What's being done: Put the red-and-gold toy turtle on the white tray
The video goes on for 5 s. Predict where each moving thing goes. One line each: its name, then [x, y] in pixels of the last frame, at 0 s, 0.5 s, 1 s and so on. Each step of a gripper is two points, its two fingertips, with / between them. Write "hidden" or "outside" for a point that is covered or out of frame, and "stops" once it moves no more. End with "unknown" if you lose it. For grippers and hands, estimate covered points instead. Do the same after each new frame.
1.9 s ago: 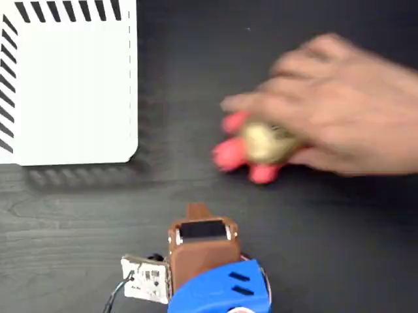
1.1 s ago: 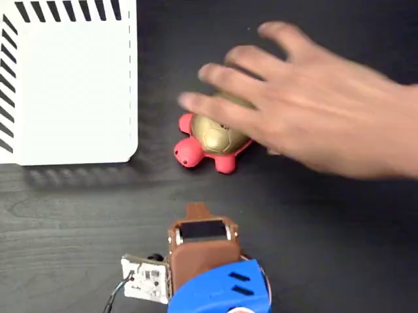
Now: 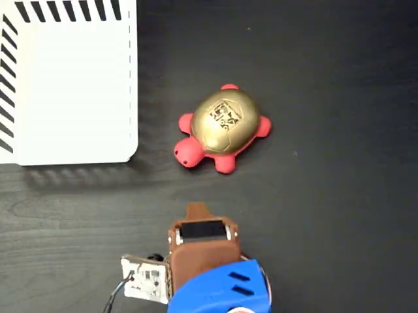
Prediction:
brown robot gripper: [197, 203]/[198, 211] [197, 203]/[198, 211] [197, 203]/[198, 211] [197, 203]/[198, 211] [197, 203]/[198, 211] [197, 203]/[198, 211] [197, 203]/[198, 211] [197, 203]/[198, 211] [198, 183]/[202, 194] [202, 144]/[211, 161] [204, 117]/[219, 142]

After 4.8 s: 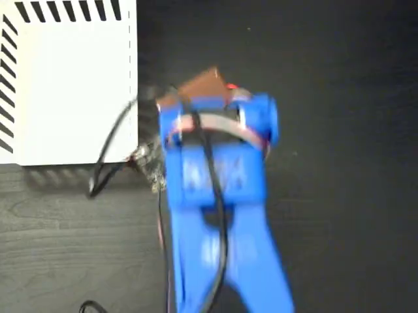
red-and-gold toy turtle: [223, 128] [223, 128] [223, 128] [222, 126] [221, 122] [222, 108] [222, 94] [160, 80] [77, 76] [62, 82] [62, 85]
brown robot gripper: [204, 121]/[216, 141] [205, 111]/[224, 143] [206, 102]/[233, 145] [207, 96]/[239, 145] [210, 95]/[238, 141] [211, 80]/[238, 127] [211, 65]/[238, 114] [151, 51]/[173, 102] [70, 47]/[89, 98] [56, 56]/[73, 105] [54, 56]/[71, 110]

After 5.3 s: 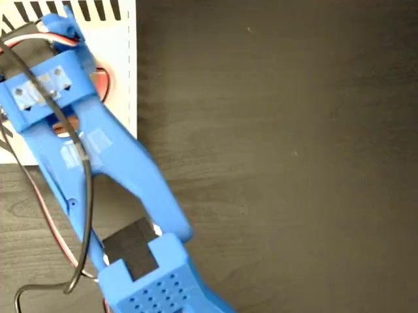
red-and-gold toy turtle: [63, 87] [72, 84] hidden [72, 84] stops
brown robot gripper: [54, 56]/[71, 112] [53, 51]/[72, 111] [71, 34]/[82, 73] [172, 77]/[174, 90] [194, 162]/[196, 171] [200, 199]/[201, 207] [198, 204]/[199, 212] stops

